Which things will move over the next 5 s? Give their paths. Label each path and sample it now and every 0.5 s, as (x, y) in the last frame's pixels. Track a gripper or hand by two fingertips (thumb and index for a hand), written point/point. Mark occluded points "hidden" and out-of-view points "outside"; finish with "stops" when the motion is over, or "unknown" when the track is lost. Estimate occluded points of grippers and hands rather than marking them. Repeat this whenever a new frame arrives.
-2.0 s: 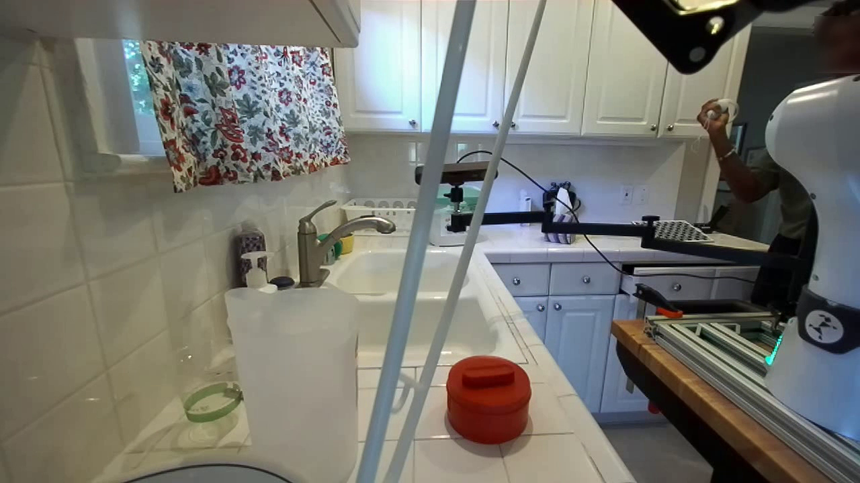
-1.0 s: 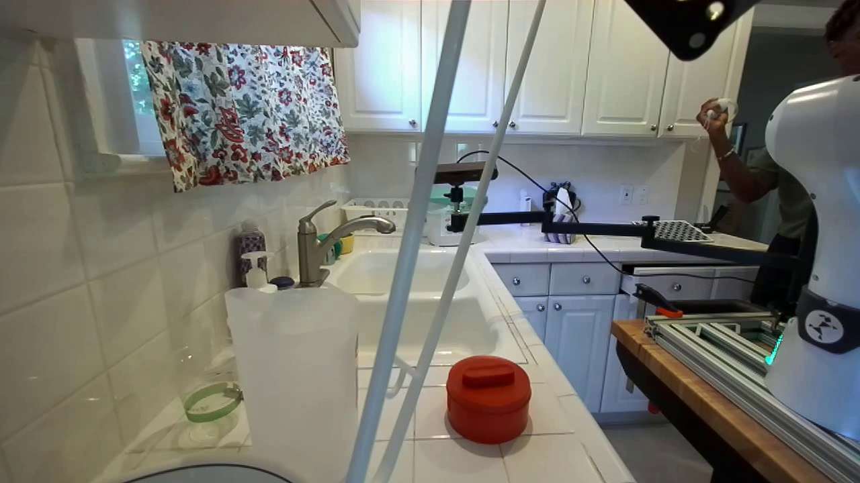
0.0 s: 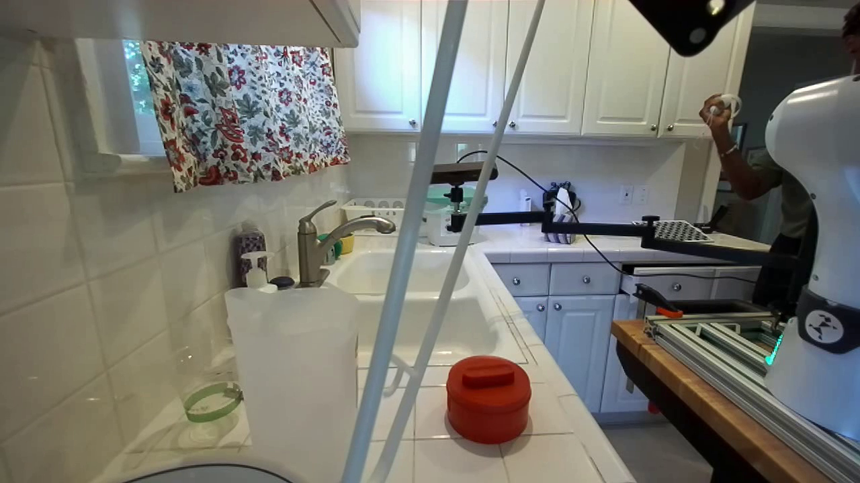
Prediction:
white plastic clothes hanger: (431, 199) (427, 192) (422, 185) (419, 183) (418, 189) (414, 192) (408, 194) (403, 198) (395, 195) (352, 200) (302, 207)

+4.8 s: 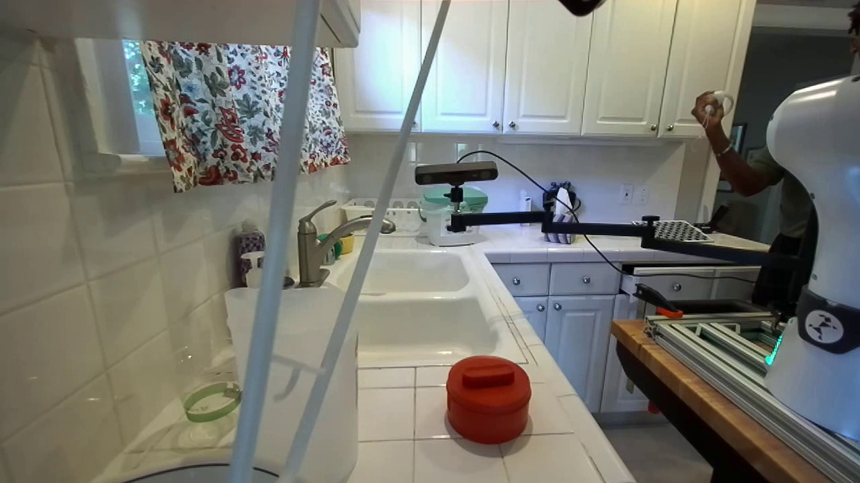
white plastic clothes hanger: (317, 204) (279, 211) (207, 253) (132, 297) (77, 331) (152, 295) (226, 259) (278, 235) (286, 237) stops
gripper: outside outside outside outside outside/(336, 12) outside/(339, 32) (327, 67)/(403, 243) (336, 97)/(411, 260) (358, 184)/(431, 307) (384, 377)/(462, 437) (374, 436)/outside

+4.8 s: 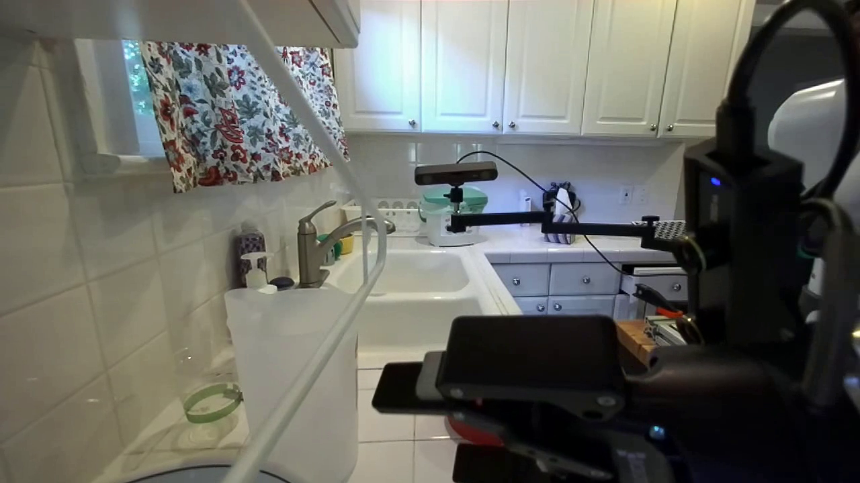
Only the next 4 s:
white plastic clothes hanger: (298, 239) (278, 236) (273, 238) (302, 236) (322, 236) (316, 241) (301, 241) (300, 242) (329, 244)
human hand: outside outside (729, 162)/(718, 154) (741, 158)/(732, 148) (747, 156)/(738, 146) (745, 156)/(735, 147) (746, 160)/(736, 150) (765, 162)/(753, 154) (777, 166)/(763, 160)
gripper: (377, 421)/outside (375, 447)/outside (384, 456)/outside (384, 456)/outside (390, 466)/outside (396, 455)/outside (409, 456)/outside stops

